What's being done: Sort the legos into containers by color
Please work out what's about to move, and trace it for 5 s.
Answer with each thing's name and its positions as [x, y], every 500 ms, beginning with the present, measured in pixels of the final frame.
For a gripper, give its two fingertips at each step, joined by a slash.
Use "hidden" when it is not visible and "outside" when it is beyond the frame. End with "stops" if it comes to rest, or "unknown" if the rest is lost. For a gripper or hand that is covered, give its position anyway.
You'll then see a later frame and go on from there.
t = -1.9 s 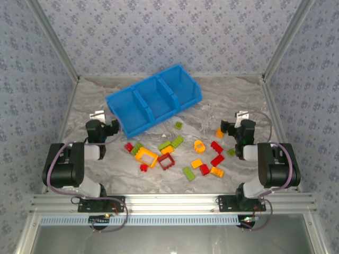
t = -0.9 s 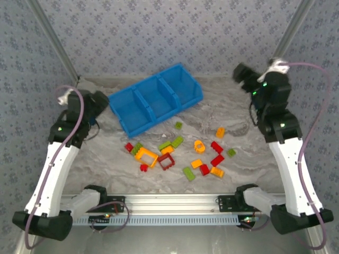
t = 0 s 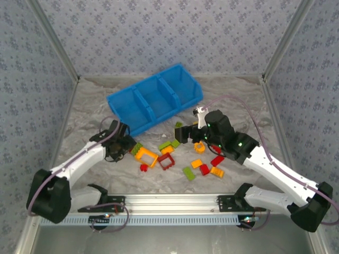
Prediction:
small red brick: [129, 147] [129, 147] [127, 149] [128, 142] [130, 134] [131, 125] [129, 127] [129, 129] hidden hidden hidden
small orange brick: hidden hidden hidden hidden hidden [220, 132] [220, 132] [223, 132] [222, 125] stops
robot's left gripper: [121, 155]/[131, 145] [123, 152]/[132, 144] [123, 150]/[129, 147] [114, 139]/[120, 135] [128, 117]/[133, 113] [127, 124]/[135, 119] [126, 119]/[136, 113] [134, 122]/[149, 114] [136, 128]/[152, 120] [141, 126]/[157, 119] [141, 126]/[156, 119]
robot's right gripper: [176, 130]/[193, 125] [177, 128]/[194, 124] [178, 128]/[195, 124] [180, 126]/[198, 123] [185, 111]/[205, 110] [208, 114]/[226, 119] [221, 124]/[238, 131] [218, 131]/[231, 139] [219, 129]/[233, 137] [219, 112]/[229, 122] [219, 118]/[224, 129]

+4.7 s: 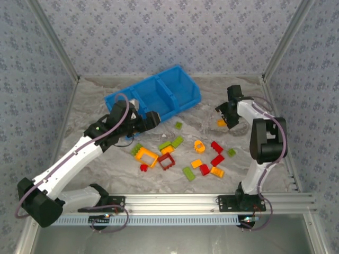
small orange brick: [222, 123] [221, 123] [217, 115] hidden [183, 96] stops
robot's left gripper: [141, 126]/[157, 119] [141, 126]/[156, 119] [132, 123]/[147, 113] [129, 123]/[144, 112] [121, 150]/[136, 139] [127, 159]/[141, 146] [131, 155]/[144, 143] [129, 159]/[141, 149] [131, 152]/[140, 146] [145, 120]/[156, 115] [158, 108]/[168, 105]
robot's right gripper: [219, 113]/[227, 124] [220, 121]/[223, 128] [193, 94]/[197, 97] [181, 96]/[186, 98] [176, 93]/[186, 98] [174, 82]/[189, 86] [179, 125]/[193, 126] [178, 126]/[192, 126] [178, 127]/[191, 127] [184, 123]/[197, 124] [190, 110]/[204, 115]

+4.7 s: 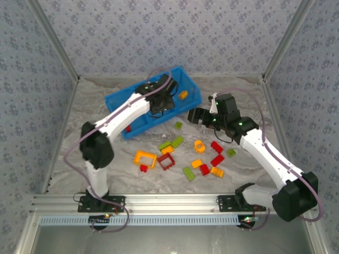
blue three-compartment bin: [153, 102] [153, 102] [153, 102] [151, 109] [149, 114] [145, 103] stops
small red brick: [128, 128] hidden hidden hidden hidden [110, 107] [110, 107] hidden hidden [110, 107] [110, 106]
small orange brick: [183, 95] [183, 95] [183, 96] [182, 102] [180, 103] [169, 87] stops
long green brick: hidden hidden [158, 114] [153, 116] [148, 119] hidden hidden [141, 96] stops
round orange piece: [199, 147] [199, 147] [199, 147] [199, 147] [199, 147] [199, 147] [199, 147] [199, 144] [188, 127] [178, 110] [174, 104]
small green brick: [179, 125] [179, 125] [179, 125] hidden hidden [185, 125] stops
robot's left gripper: [157, 109]/[167, 105] [156, 110]/[165, 106] [154, 117]/[165, 113] [152, 113]/[166, 109] [142, 121]/[158, 117] [149, 117]/[159, 114] [147, 111]/[157, 108] [124, 122]/[135, 115] [99, 141]/[109, 130] [96, 139]/[104, 127] [97, 130]/[106, 120]
robot's right gripper: [189, 116]/[203, 120] [192, 110]/[206, 115] [200, 112]/[214, 118] [200, 131]/[215, 134] [195, 146]/[209, 145] [194, 140]/[209, 139] [193, 148]/[207, 146] [196, 147]/[203, 146] [175, 102]/[182, 102] [171, 103]/[182, 102] [181, 81]/[194, 81]

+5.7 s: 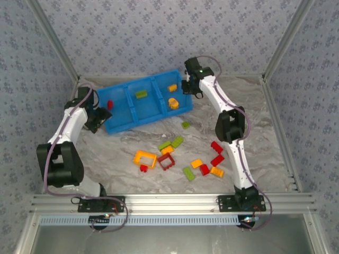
blue three-compartment bin: [145, 101] [157, 106] [169, 111] [177, 108] [177, 102] stops
small red brick: [110, 105] [120, 104] [132, 105] [140, 100] [141, 94] [141, 96] stops
small orange brick: [172, 88] [187, 97] [202, 106] [210, 104] [210, 98] stops
long green brick: [141, 94] [154, 98] [168, 103] [176, 99] [176, 94] stops
round orange piece: [173, 104] [185, 113] [197, 122] [204, 120] [203, 114] stops
small green brick: [185, 125] [187, 132] [188, 139] stops
robot's left gripper: [99, 128]/[108, 119] [100, 123]/[109, 114] [109, 121]/[119, 112] [116, 122]/[127, 114] [119, 125]/[129, 117] [117, 131]/[128, 123] [119, 166]/[127, 155] [129, 169]/[138, 161] [137, 173]/[151, 173] [136, 169]/[148, 172] [139, 167]/[145, 169]
robot's right gripper: [187, 92]/[189, 92] [200, 101]/[202, 101] [214, 116]/[216, 116] [220, 110]/[222, 111] [220, 107]/[222, 107] [217, 108]/[227, 108] [216, 100]/[228, 102] [194, 151]/[206, 148] [195, 150]/[207, 147] stops

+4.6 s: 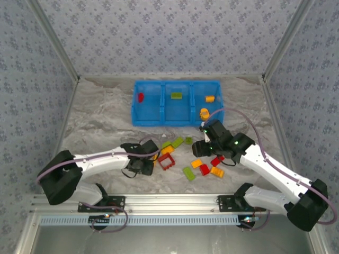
small green brick: hidden hidden hidden hidden hidden [231, 153] [231, 153] hidden [179, 113] stops
robot's left gripper: [138, 168]/[148, 170] [138, 163]/[144, 164] [143, 109]/[148, 108] [145, 109]/[151, 108] [143, 114]/[153, 112] [139, 105]/[153, 102] [133, 134]/[148, 131] [127, 148]/[141, 145] [137, 159]/[150, 159] [147, 170]/[158, 166] [158, 169]/[166, 165]
robot's right gripper: [196, 149]/[207, 147] [194, 148]/[205, 146] [183, 150]/[194, 146] [204, 140]/[216, 140] [232, 156]/[240, 167] [231, 146]/[237, 156] [228, 146]/[231, 150] [176, 113]/[181, 114] [175, 110]/[182, 111] [175, 99]/[185, 101] [193, 123]/[205, 125]

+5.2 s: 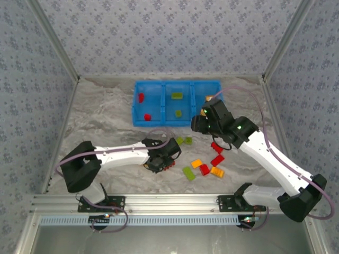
dark red window frame: [166, 161] [174, 158] [142, 112] [151, 103] [152, 108] stops
orange window frame: [146, 158] [146, 158] [146, 158] [146, 158] [146, 158] [145, 158] [144, 159] [153, 146] [169, 124] [185, 111] [200, 98]
robot's left gripper: [159, 168]/[165, 164] [168, 162]/[168, 162] [136, 118]/[136, 118] [145, 105]/[145, 105] [146, 110]/[146, 110] [145, 112]/[149, 112] [143, 105]/[149, 104] [136, 96]/[145, 94] [123, 110]/[133, 106] [129, 128]/[140, 125] [133, 128]/[144, 126]
robot's right gripper: [195, 123]/[206, 125] [199, 130]/[210, 131] [187, 154]/[199, 150] [161, 156]/[173, 152] [153, 155]/[165, 152] [151, 155]/[161, 154] [151, 156]/[158, 156] [153, 162]/[157, 163] [179, 131]/[179, 131] [211, 106]/[211, 106] [206, 103]/[206, 103]

